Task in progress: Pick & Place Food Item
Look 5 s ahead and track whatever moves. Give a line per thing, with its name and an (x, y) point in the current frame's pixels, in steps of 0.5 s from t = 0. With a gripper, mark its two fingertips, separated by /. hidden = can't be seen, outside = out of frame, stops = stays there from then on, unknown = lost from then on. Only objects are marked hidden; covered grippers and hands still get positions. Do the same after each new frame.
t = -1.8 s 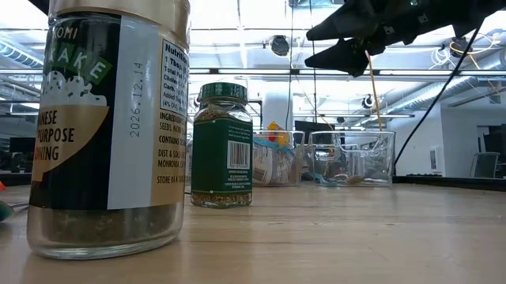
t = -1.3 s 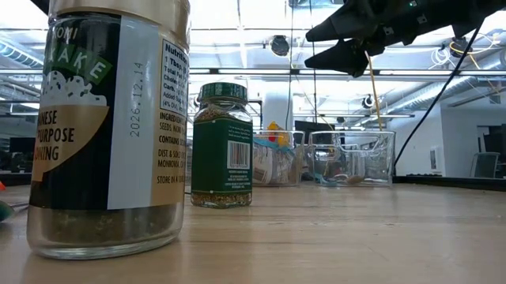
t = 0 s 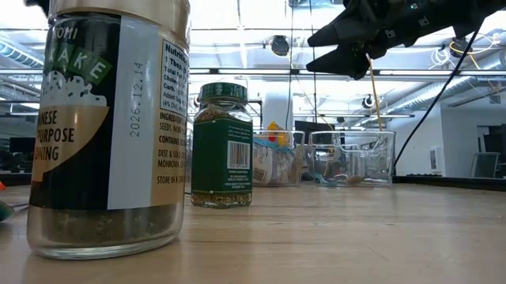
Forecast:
green-label spice jar: (222, 147) (222, 147) (222, 147) (222, 147) (222, 147) (222, 147) (222, 147) (224, 144) (221, 127) (217, 117) (216, 117)
left gripper: (67, 28)/(87, 35) (68, 129)/(92, 129) (71, 71)/(95, 75) (71, 55)/(95, 62) (77, 58)/(101, 64) (95, 62)/(119, 68) (128, 63)/(154, 70) (147, 56)/(172, 64) (169, 61)/(195, 68) (193, 71)/(214, 75) (212, 77)/(222, 76)
right gripper: (308, 42)/(306, 67) (308, 42)/(306, 67) (308, 42)/(306, 67) (308, 42)/(306, 67) (302, 76)/(291, 98) (268, 146)/(261, 158) (222, 174)/(227, 176) (210, 182)/(219, 180) (212, 163)/(222, 164) (210, 149)/(221, 152) (209, 149)/(221, 152)

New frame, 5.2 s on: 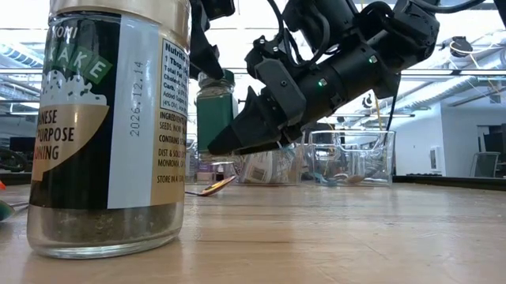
green-label spice jar: (216, 116) (213, 108) (191, 59) (176, 103) (183, 155) (180, 159) stops
left gripper: (217, 79)/(224, 77) (213, 72)/(221, 69) (179, 28)/(191, 32) (168, 75)/(182, 77) (176, 132)/(190, 133) (170, 136)/(189, 136) (166, 138)/(185, 137) (160, 127)/(182, 124) (128, 90)/(153, 91) (99, 88)/(126, 91) (83, 88)/(110, 92)
right gripper: (209, 148)/(221, 151) (208, 146)/(220, 153) (225, 103)/(232, 120) (256, 83)/(258, 105) (255, 78)/(257, 101) stops

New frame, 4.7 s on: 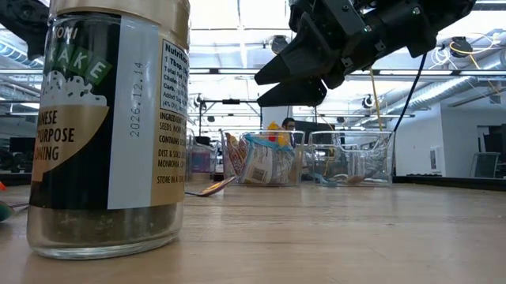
green-label spice jar: (177, 159) (179, 160) (182, 160) (184, 160) (189, 160) stops
iridescent metal spoon: (180, 190) (180, 190) (180, 190) (180, 190) (180, 190) (180, 190) (180, 190) (180, 190) (177, 180) (197, 133) (256, 72)
left gripper: (87, 87)/(115, 91) (80, 90)/(108, 94) (73, 92)/(101, 96) (68, 93)/(96, 97) (71, 87)/(99, 91) (75, 83)/(103, 87) stops
right gripper: (255, 79)/(257, 102) (255, 79)/(257, 102) (255, 79)/(258, 102) (255, 78)/(258, 102) (254, 77)/(259, 106) (233, 135)/(254, 164) (218, 163)/(240, 187) (220, 171)/(233, 186) (225, 166)/(230, 171) (242, 115)/(245, 119) (293, 52)/(296, 56)

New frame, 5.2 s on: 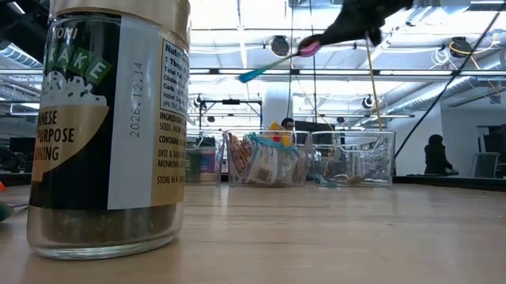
iridescent metal spoon: (281, 61) (332, 80) (346, 120) (347, 145) (337, 156) (330, 171) (330, 176) (330, 177) (330, 177) (330, 177) hidden
gold-lidded seasoning jar: (111, 126) (111, 126) (111, 126) (111, 126) (111, 126) (111, 126) (111, 126) (111, 126) (111, 126) (111, 126) (46, 124)
left gripper: (75, 83)/(103, 87) (75, 83)/(103, 87) (75, 83)/(103, 87) (75, 83)/(103, 87) (75, 83)/(103, 87) (75, 83)/(103, 87) (75, 83)/(103, 87) (81, 80)/(106, 87) (103, 71)/(115, 85) (138, 63)/(134, 84) (161, 60)/(149, 83)
right gripper: (315, 39)/(319, 43) (358, 54)/(361, 57) (357, 87)/(360, 89) (347, 112)/(351, 113) (336, 116)/(341, 116) (331, 106)/(336, 106) (324, 35)/(320, 53) (324, 3)/(313, 8) (307, 28)/(283, 61) (206, 168)/(229, 166) (24, 197)/(99, 181)

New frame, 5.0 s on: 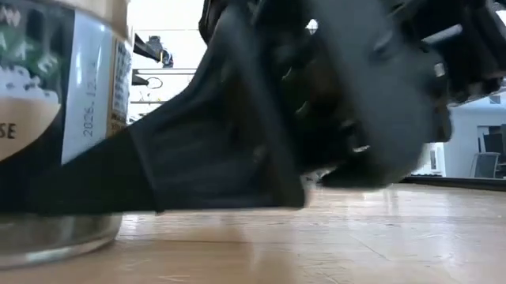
gold-lidded seasoning jar: (46, 124) (47, 123) (62, 93) (155, 58) (196, 95) (198, 108) (196, 104) (194, 97) (192, 73) (190, 36) (188, 69)
left gripper: (161, 60)/(149, 83) (152, 55)/(146, 76) (142, 47)/(143, 68) (147, 45)/(154, 62) (173, 58)/(181, 65) (181, 63)/(188, 69) (180, 61)/(188, 66) (178, 57)/(187, 62) (178, 37)/(188, 40) (178, 6)/(189, 7) (182, 57)/(188, 50)
right gripper: (24, 197)/(99, 181) (9, 153)/(77, 161) (16, 86)/(79, 118) (134, 63)/(165, 83) (182, 103)/(201, 110) (185, 116)/(203, 122) (182, 112)/(201, 118) (179, 104)/(199, 112) (188, 90)/(206, 106) (206, 72)/(219, 101) (259, 45)/(267, 55)

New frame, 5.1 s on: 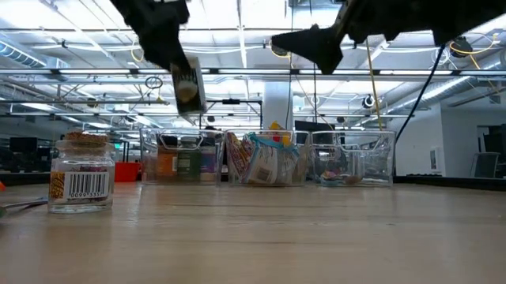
gold-lidded seasoning jar: (187, 79) (198, 132) (203, 155) stops
small corked glass jar: (82, 174) (82, 174) (82, 174) (82, 174) (82, 174) (82, 174) (82, 173) (80, 174) (80, 174) (91, 174) (105, 172)
left gripper: (183, 71)/(188, 63) (201, 124)/(196, 118) (199, 140)/(207, 136) (191, 129)/(207, 123) (152, 96)/(164, 80) (112, 63)/(121, 37) (54, 97)/(106, 96) (45, 136)/(110, 151) (72, 141)/(110, 151) (91, 138)/(115, 149) (69, 142)/(112, 150)
right gripper: (271, 39)/(278, 43) (283, 32)/(289, 36) stops

